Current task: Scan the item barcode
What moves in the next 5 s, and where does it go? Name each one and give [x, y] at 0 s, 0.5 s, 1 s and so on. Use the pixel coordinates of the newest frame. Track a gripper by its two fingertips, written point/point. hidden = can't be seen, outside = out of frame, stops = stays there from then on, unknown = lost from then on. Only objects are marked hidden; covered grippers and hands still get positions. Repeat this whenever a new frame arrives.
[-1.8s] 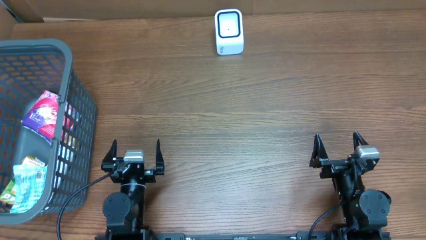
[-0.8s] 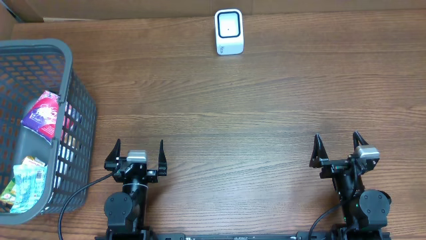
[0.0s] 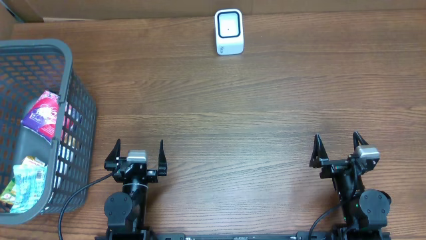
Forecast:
robot's left gripper: [121, 141]/[158, 142] [121, 141]/[158, 142] [121, 141]/[158, 142] [121, 141]/[158, 142] [120, 140]/[157, 141] [123, 135]/[162, 140] [129, 114]/[169, 126] [131, 88]/[170, 99] [121, 75]/[162, 82] [101, 81]/[144, 76] [7, 129]/[41, 92]
robot's right gripper: [316, 135]/[352, 132] [316, 135]/[352, 132] [316, 135]/[352, 132] [316, 135]/[352, 132] [313, 136]/[349, 131] [310, 136]/[346, 128] [322, 134]/[362, 124] [324, 96]/[365, 86] [316, 74]/[354, 69] [302, 82]/[334, 81] [302, 83]/[334, 83]

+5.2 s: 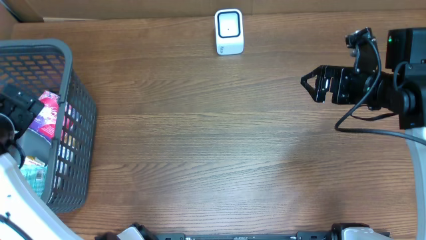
pink and purple pack: [47, 118] [47, 118] [47, 118] [49, 117] [51, 115] [47, 107] [25, 80] [83, 66] [158, 87] [212, 126] [222, 133]
robot's left gripper: outside/[27, 104] [7, 157]/[30, 123] [22, 140]/[44, 111] [34, 137]/[54, 110] [43, 133]/[60, 107] [56, 120]/[56, 119] [33, 98]/[33, 97] [63, 63]/[64, 62] [195, 95]/[196, 95] [212, 124]/[227, 124] [194, 94]/[224, 93]

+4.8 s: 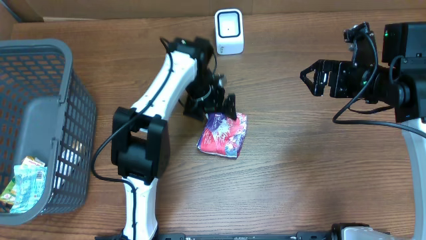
white tube with gold cap: [67, 166] hidden [67, 166] [67, 166] [67, 166] [60, 152] [52, 137] [29, 87] [112, 52] [167, 82] [199, 120]
teal packet: [29, 189] [29, 189] [29, 189] [29, 189] hidden hidden [43, 179] stops
green and yellow packet: [21, 181] [21, 181] [21, 181] [21, 181] hidden hidden hidden [28, 163] stops
robot's left gripper: [204, 119]/[233, 118] [137, 63]/[175, 55] [22, 116]/[53, 82] [31, 160]/[45, 124] [65, 176]/[69, 143] [67, 161]/[67, 157] [70, 143]/[70, 143] [33, 86]/[33, 86] [119, 67]/[120, 67] [189, 111]/[189, 111] [193, 130]/[196, 130]

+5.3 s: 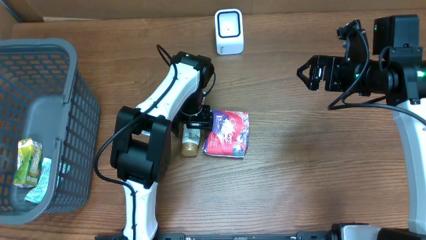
teal packet: [44, 181] [44, 181] [44, 181] [44, 181] [44, 181] hidden hidden [47, 172] [57, 149] [59, 144] [59, 144]
robot's left gripper: [179, 136]/[204, 137] [151, 85]/[182, 82] outside/[17, 113] [22, 173]/[38, 144] [40, 182]/[56, 156] [42, 191]/[59, 167] [50, 180]/[50, 180] [51, 157]/[51, 157] [6, 117]/[13, 106] [32, 131]/[44, 119] [49, 150]/[66, 134]

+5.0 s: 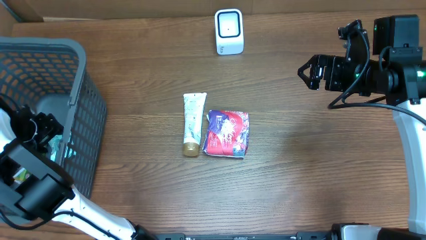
pink and purple pack: [227, 134] [227, 134] [227, 134] [227, 134] [227, 134] [227, 134] [227, 134] [228, 134] [244, 137] stops
white tube with gold cap: [193, 125] [193, 125] [193, 125] [193, 125] [193, 125] [193, 125] [193, 125] [198, 124] [215, 126] [219, 127] [219, 127]
teal packet: [59, 144] [59, 144] [61, 145] [58, 129] [57, 70] [134, 75] [163, 115] [179, 124] [195, 126] stops
robot's left gripper: [49, 150]/[66, 134] [54, 150]/[73, 136] [64, 148]/[67, 145] [44, 127]/[47, 124] [36, 66]/[41, 64] [141, 74]/[145, 73] [167, 113]/[170, 112] [179, 121]/[183, 120] [199, 123]/[203, 122] [178, 133]/[207, 127] [104, 77]/[143, 63]

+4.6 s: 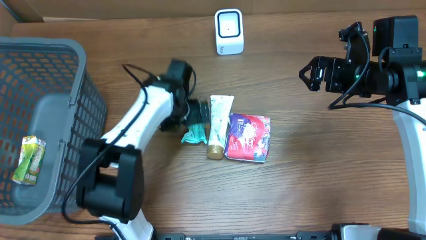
green and yellow packet: [29, 160] [29, 160] [29, 160] hidden hidden hidden hidden hidden hidden [80, 82] [118, 100]
robot's left gripper: [175, 125]/[204, 118] [80, 82]/[119, 66] [6, 134]/[40, 104] [27, 144]/[57, 120] [21, 137]/[57, 125] [17, 159]/[51, 146] [32, 157]/[35, 156] [40, 150]/[40, 150] [24, 72]/[24, 72] [119, 69]/[120, 68] [171, 106]/[172, 106]

